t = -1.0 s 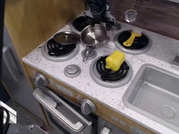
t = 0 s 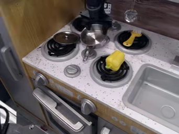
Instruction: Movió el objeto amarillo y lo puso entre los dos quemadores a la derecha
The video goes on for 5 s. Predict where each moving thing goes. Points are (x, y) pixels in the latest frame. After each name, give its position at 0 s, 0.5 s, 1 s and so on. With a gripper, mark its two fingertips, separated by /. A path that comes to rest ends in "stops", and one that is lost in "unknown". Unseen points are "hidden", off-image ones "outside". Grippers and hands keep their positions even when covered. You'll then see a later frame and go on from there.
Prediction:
yellow bell pepper: (115, 60) (115, 60) (114, 60) (114, 60) (119, 60) hidden hidden hidden hidden hidden (74, 28)
black robot gripper: (88, 30)/(105, 34) (99, 35)/(116, 41) (103, 49)/(120, 56) (101, 63)/(118, 69) (105, 69)/(122, 76) (104, 61)/(114, 64) (93, 46)/(98, 47) (76, 34)/(80, 34) (74, 35)/(78, 36) (74, 32)/(79, 32) (73, 25)/(76, 23)

